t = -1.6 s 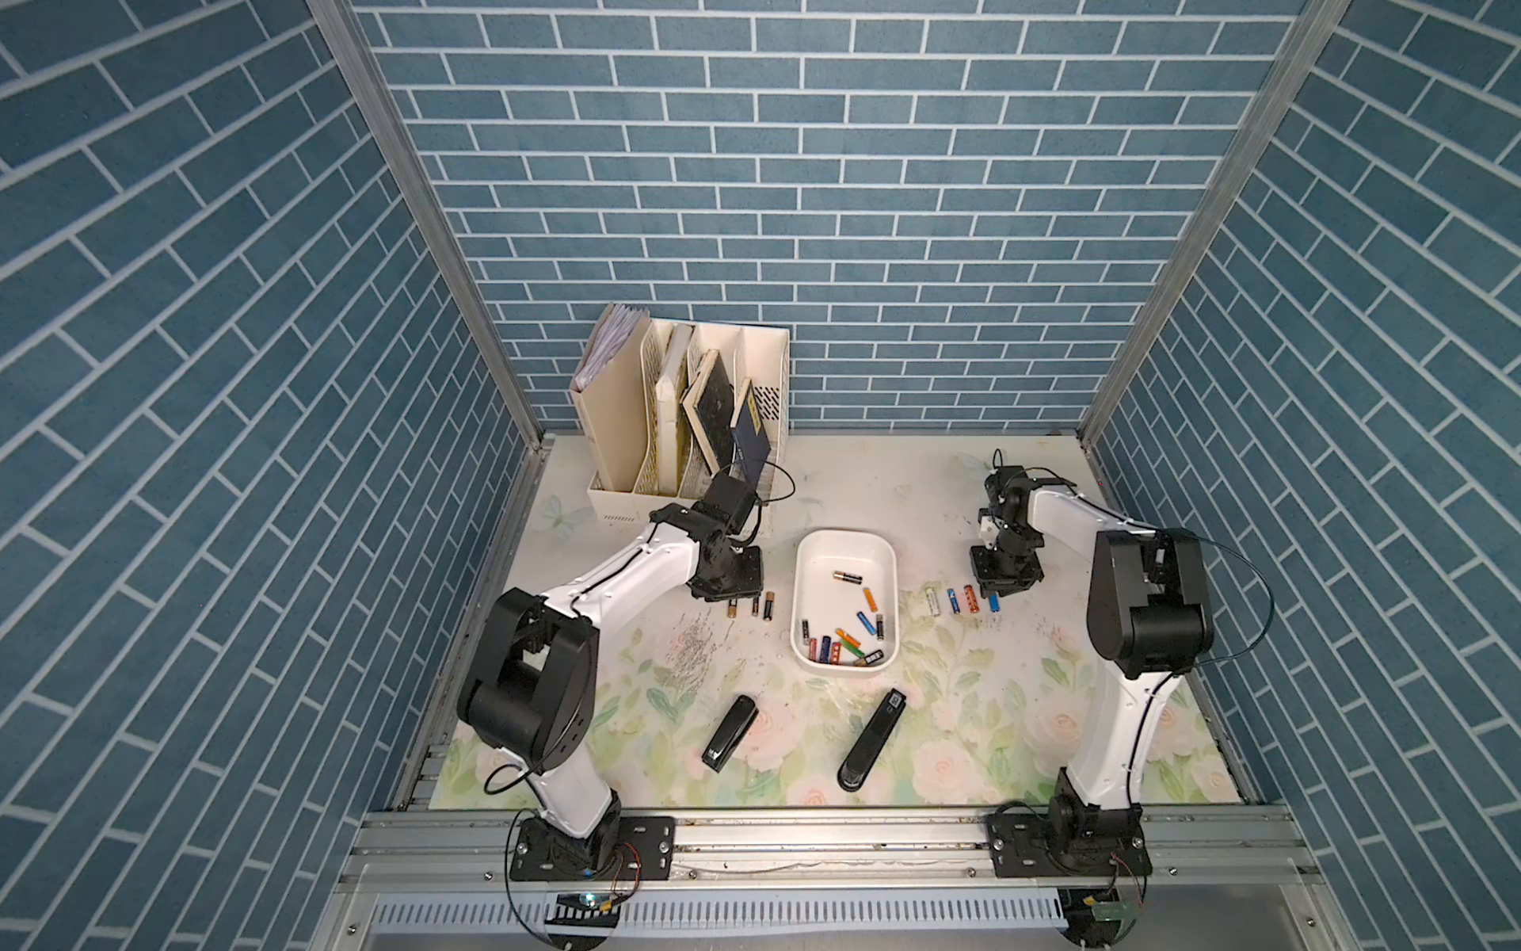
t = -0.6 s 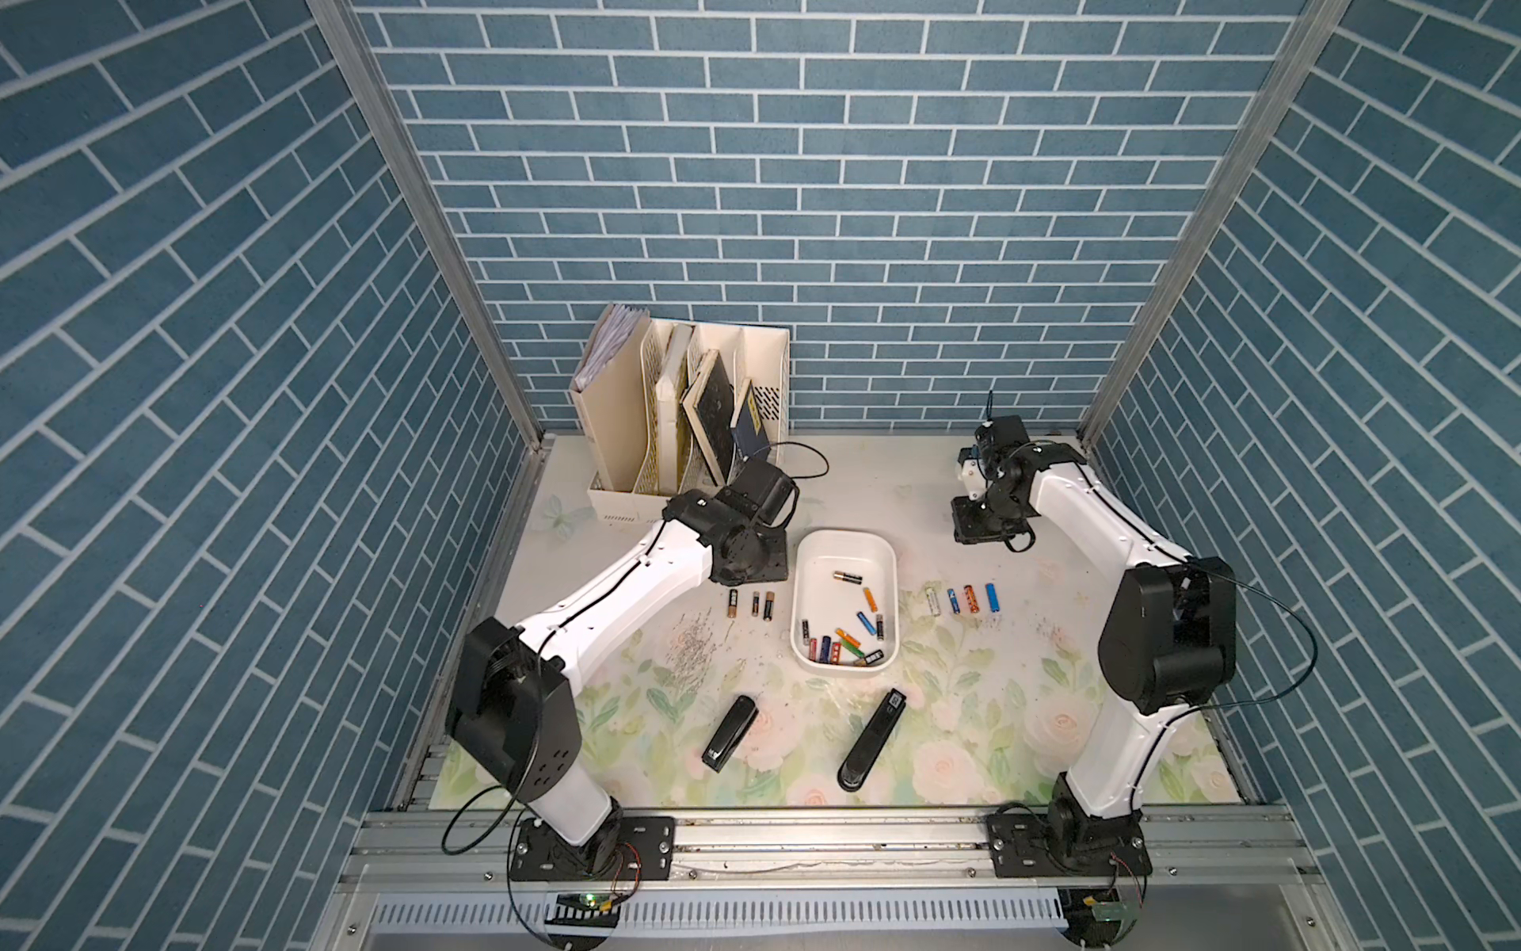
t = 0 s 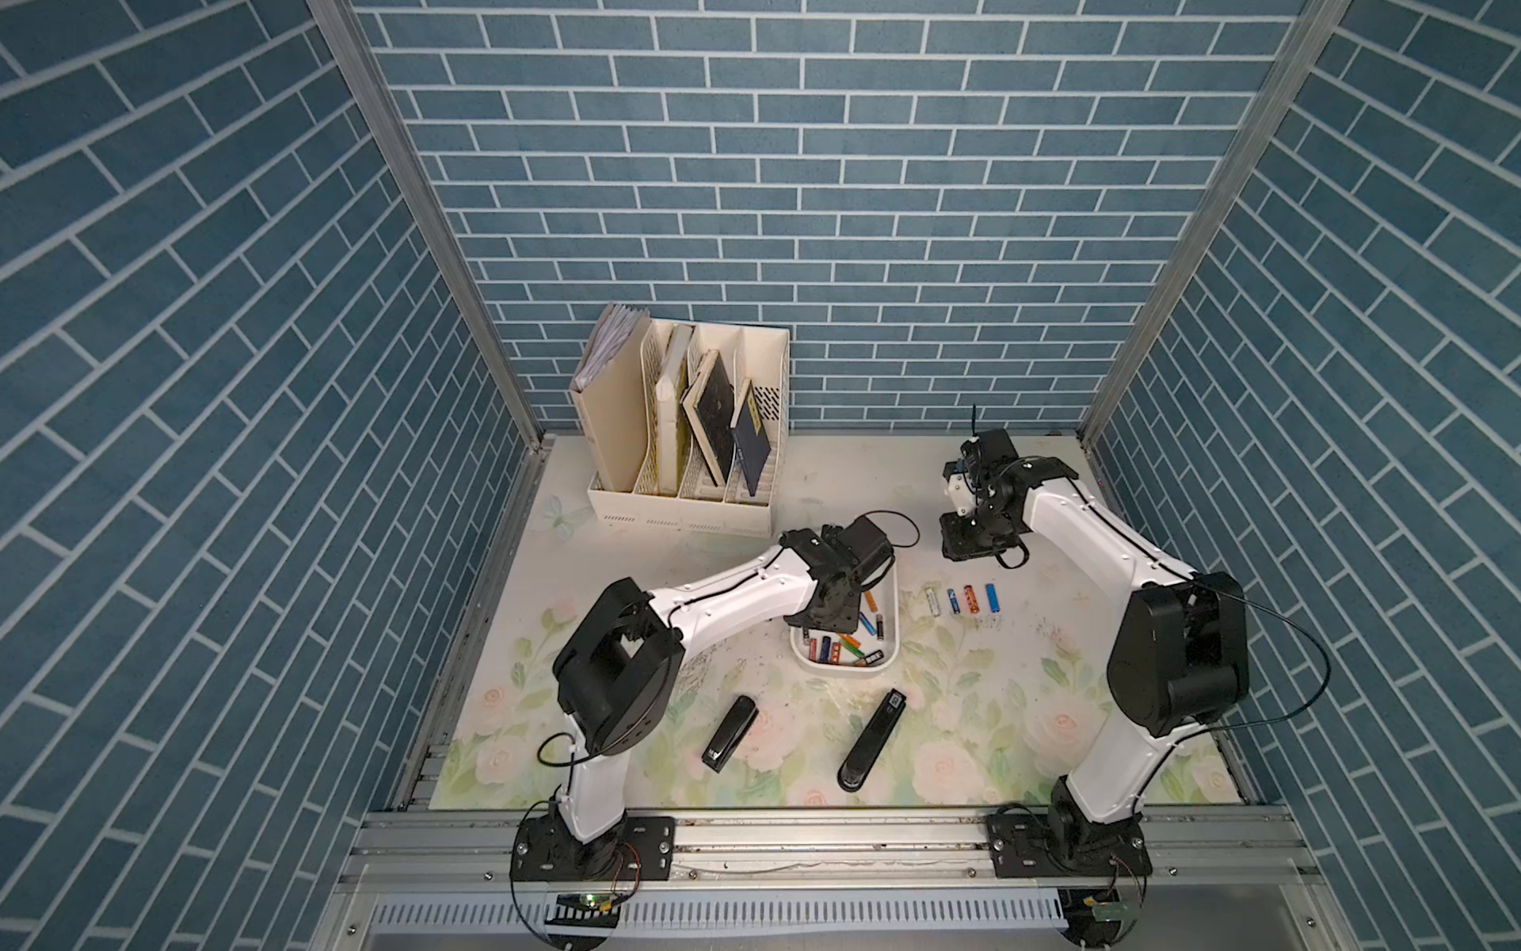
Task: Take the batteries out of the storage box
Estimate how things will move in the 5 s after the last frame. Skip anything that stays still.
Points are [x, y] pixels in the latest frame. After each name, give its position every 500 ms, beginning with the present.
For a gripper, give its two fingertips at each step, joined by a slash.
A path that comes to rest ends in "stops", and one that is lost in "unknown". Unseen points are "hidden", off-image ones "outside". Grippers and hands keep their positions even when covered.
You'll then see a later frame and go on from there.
orange battery: [848, 637] hidden hidden hidden hidden [837, 606] [838, 599] hidden [818, 568] stops
robot's left gripper: [810, 614]/[840, 619] [824, 618]/[851, 625] [832, 641]/[860, 646] [839, 632]/[856, 634] [833, 615]/[842, 616] [833, 605]/[840, 606] [836, 593]/[844, 594] [816, 559]/[825, 559] [740, 566]/[748, 564] [790, 538]/[809, 537] [840, 566]/[863, 569]

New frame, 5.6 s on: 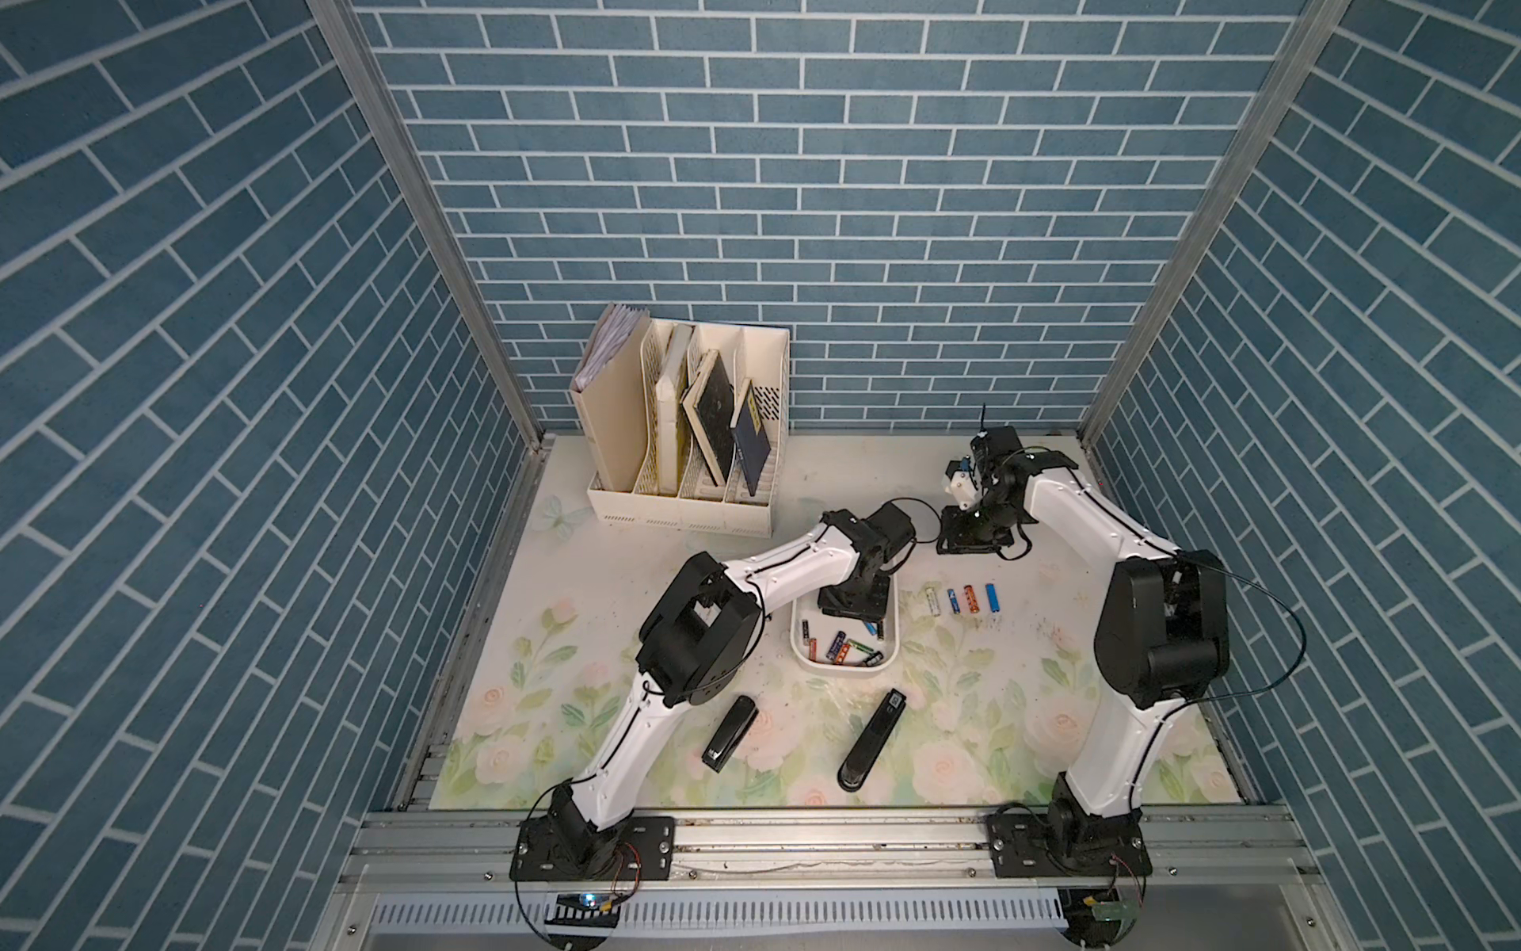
light blue battery: [865, 623] [865, 623] [864, 624] [860, 625] [857, 627] [836, 605] [835, 588] [837, 585] hidden hidden hidden
robot's left gripper: [843, 613]/[868, 618] [848, 615]/[870, 618] [846, 615]/[871, 619] [848, 618]/[872, 620] [853, 616]/[864, 617] [839, 605]/[847, 606] [826, 574]/[837, 576] [826, 581]/[843, 583] stops

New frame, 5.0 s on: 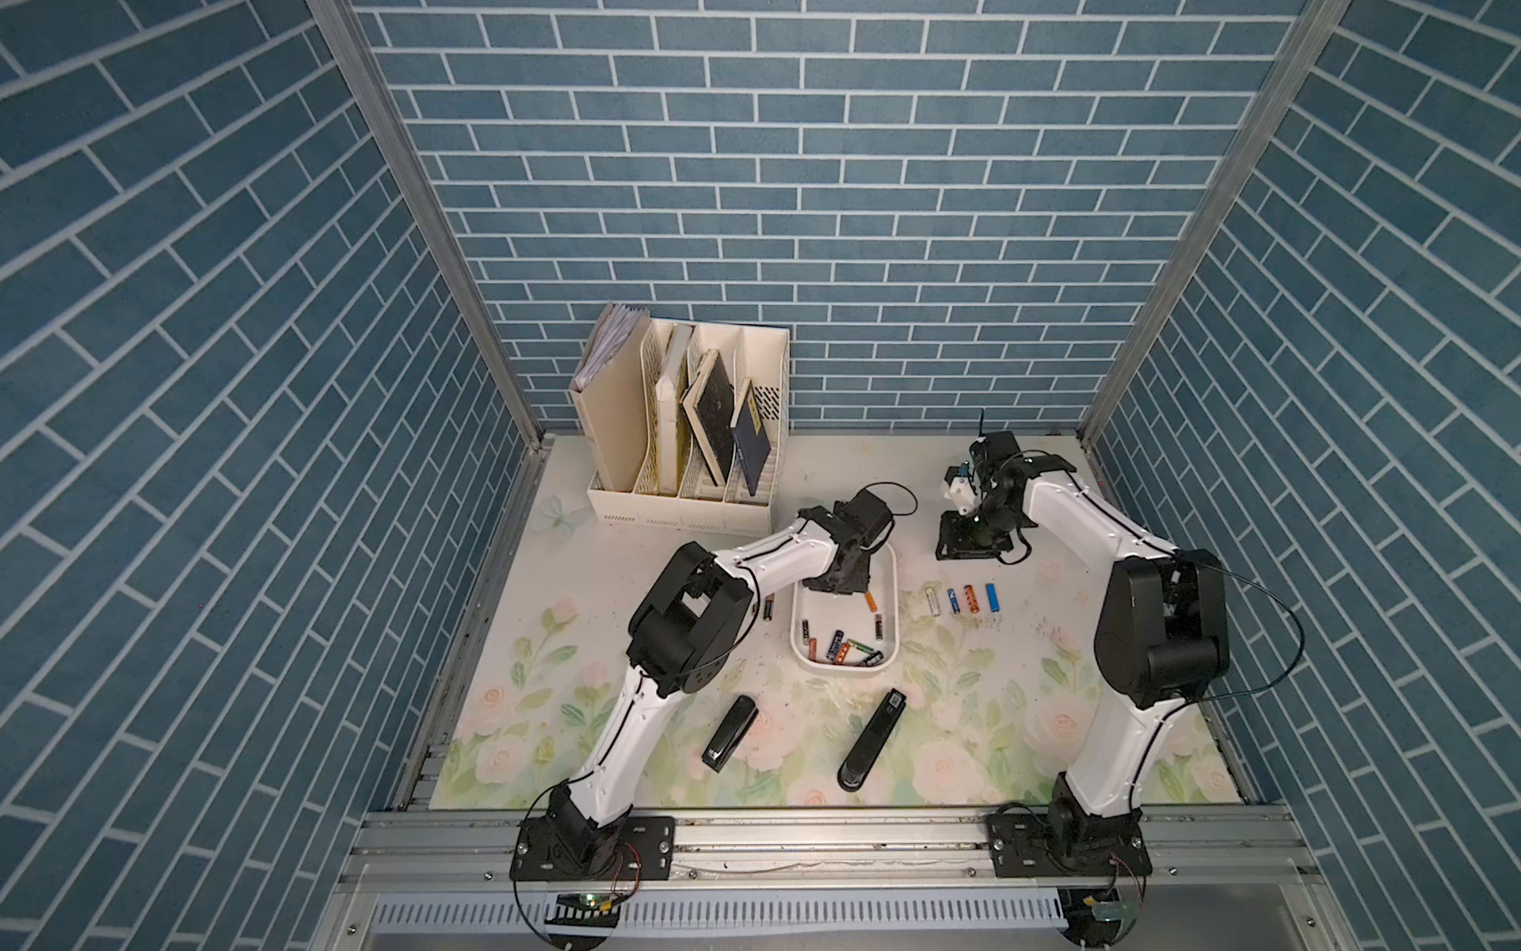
robot's left gripper: [836, 583]/[842, 584] [829, 593]/[835, 594] [825, 584]/[832, 585] [783, 567]/[789, 567] [716, 602]/[723, 602] [703, 609]/[711, 608] [709, 604]/[716, 604] [708, 604]/[720, 603] [708, 595]/[724, 594] [707, 575]/[727, 573] [724, 576]/[748, 574]
robot's right gripper: [937, 556]/[955, 556] [937, 556]/[955, 556] [937, 556]/[955, 556] [937, 556]/[955, 556] [938, 556]/[956, 556] [940, 558]/[957, 557] [940, 559]/[957, 558] [940, 559]/[957, 558] [940, 559]/[957, 558] [888, 543]/[905, 539] [867, 592]/[885, 587]

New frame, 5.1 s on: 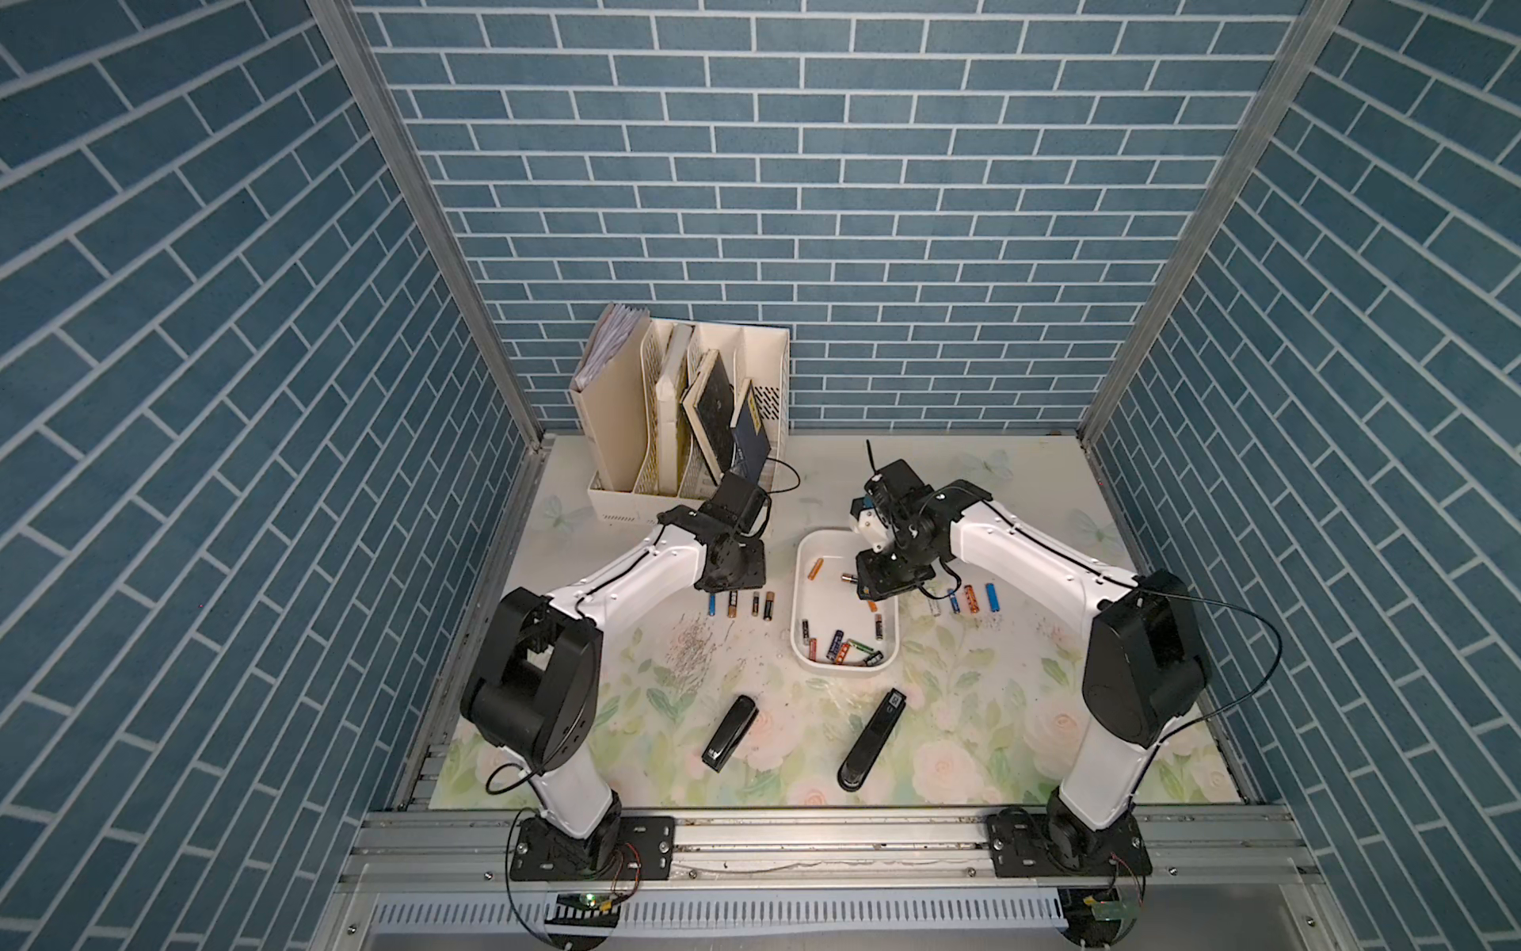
robot's right gripper: [861, 595]/[878, 589] [843, 617]/[861, 611] [831, 641]/[851, 635] [837, 637]/[843, 635] [825, 620]/[834, 617] [821, 622]/[837, 617] [818, 635]/[835, 630] [813, 626]/[831, 620] [817, 640]/[831, 636] [818, 640]/[827, 637] [818, 616]/[824, 614]

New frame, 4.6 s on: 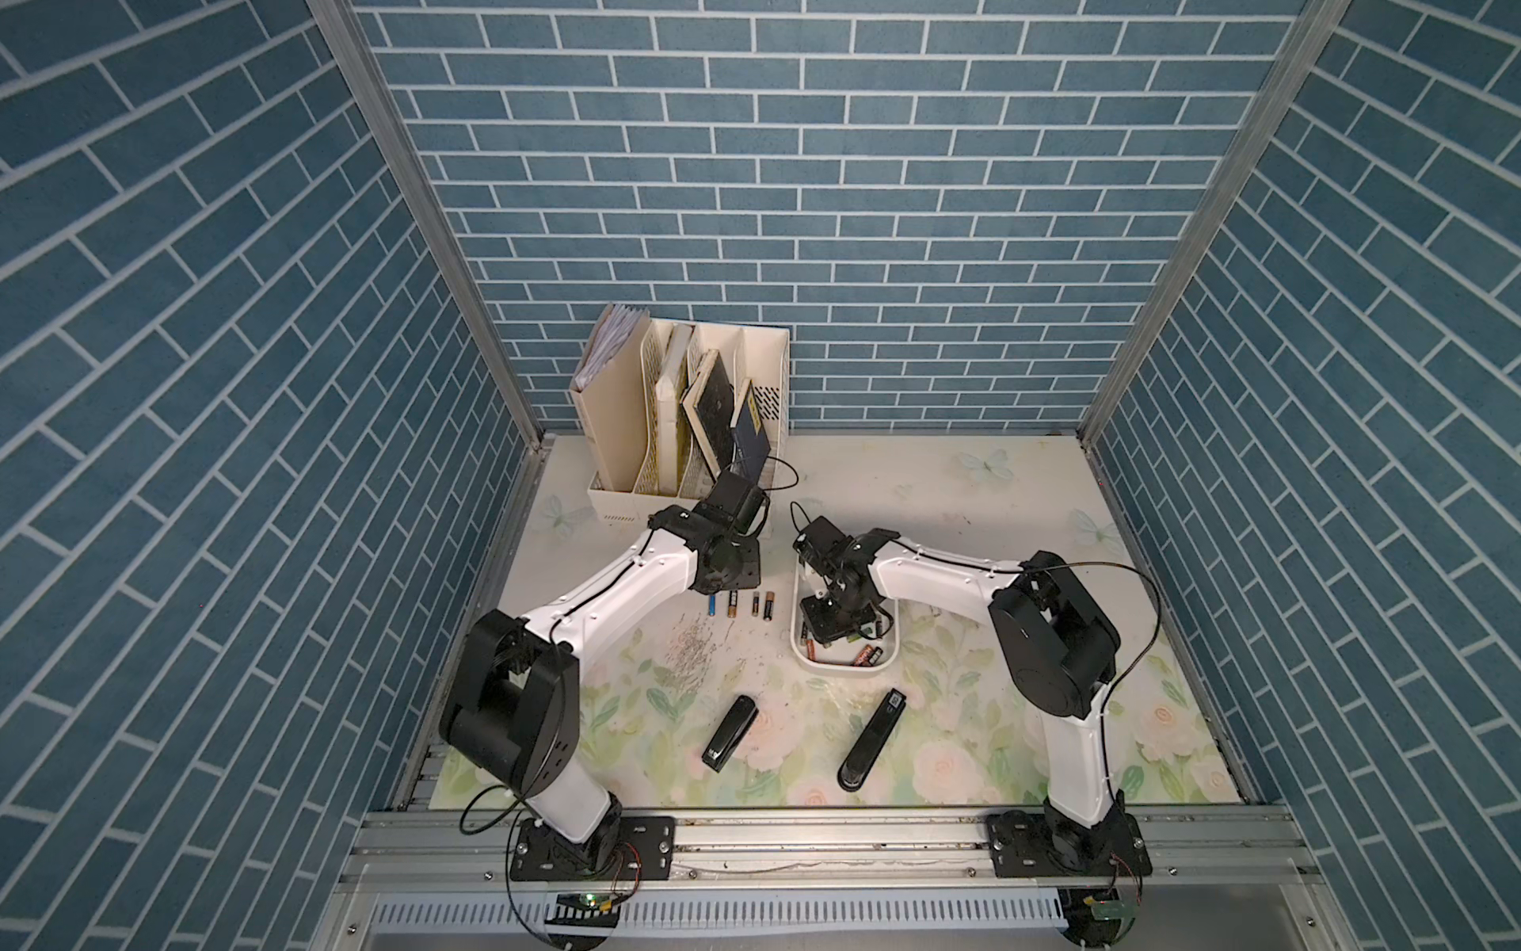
dark blue battery: [815, 635] hidden hidden [864, 578] [933, 553] [1008, 582] [1013, 593] stops
robot's right gripper: [818, 637]/[824, 635] [823, 607]/[830, 605] [836, 603]/[842, 601] [855, 572]/[861, 571] [933, 548]/[939, 548] [1008, 578]/[1016, 578] [1009, 593]/[1016, 593] [1013, 600]/[1020, 600] stops

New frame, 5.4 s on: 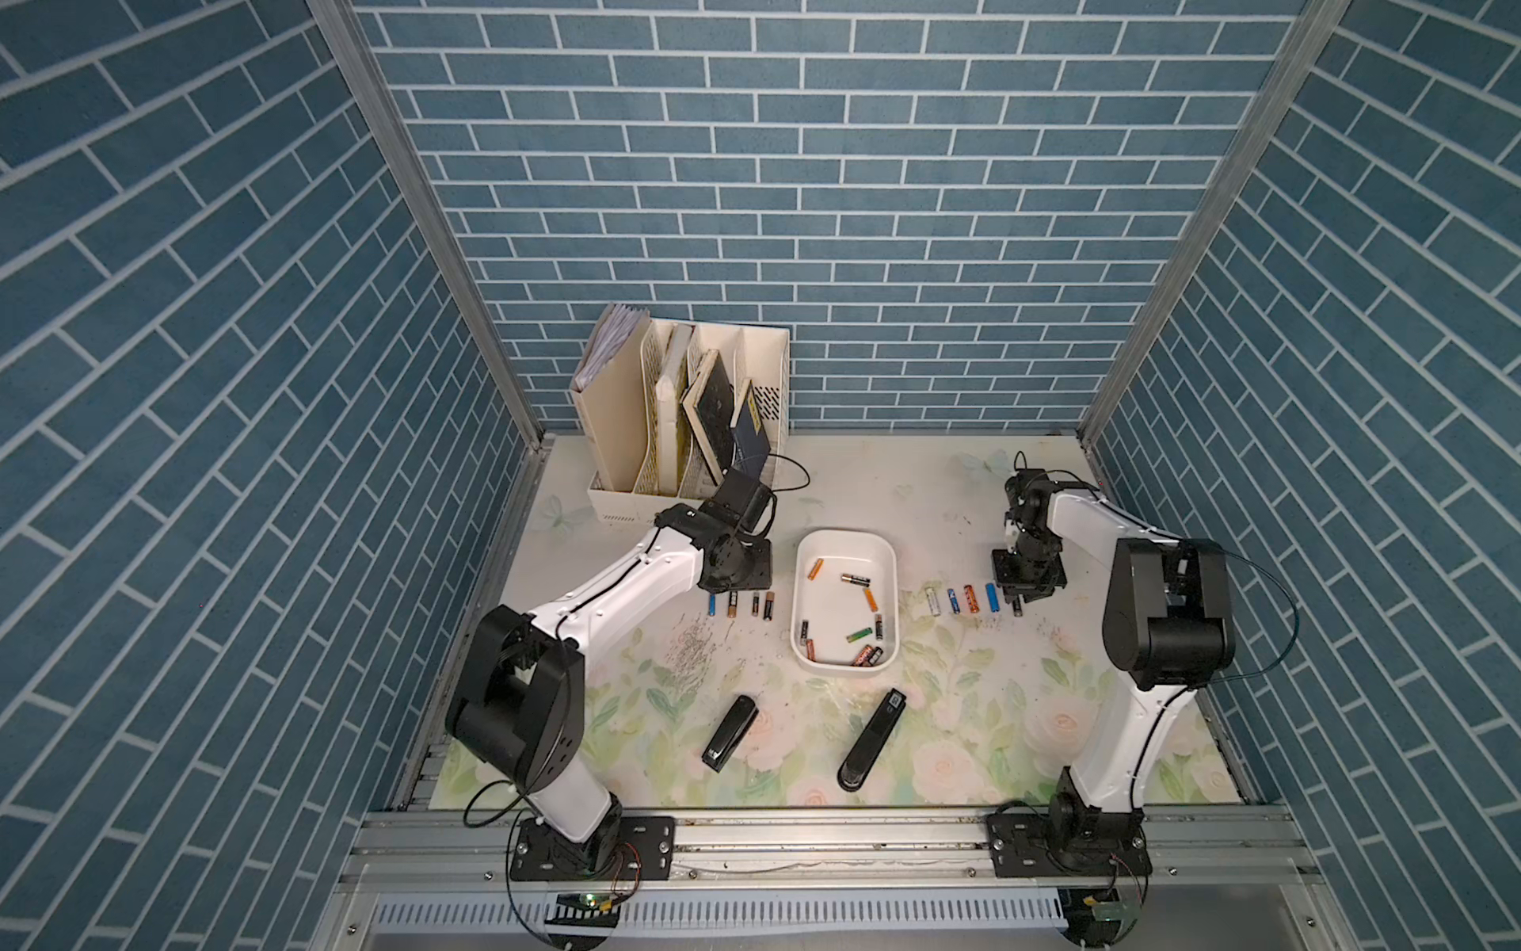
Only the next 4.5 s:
robot's left gripper: [740, 577]/[765, 576] [743, 578]/[768, 577] [743, 578]/[768, 577] [743, 578]/[768, 577] [745, 579]/[770, 578] [774, 573]/[799, 574] [842, 625]/[864, 633] [845, 630]/[856, 634] [840, 622]/[848, 624] [833, 614]/[841, 617]
robot's right gripper: [1008, 600]/[1025, 600] [1008, 601]/[1023, 601] [1009, 603]/[1017, 603] [1006, 600]/[1018, 600] [1004, 598]/[1021, 599] [1002, 585]/[1021, 586] [988, 548]/[1007, 549] [984, 551]/[1003, 552] [979, 552]/[998, 552] [958, 551]/[977, 551]

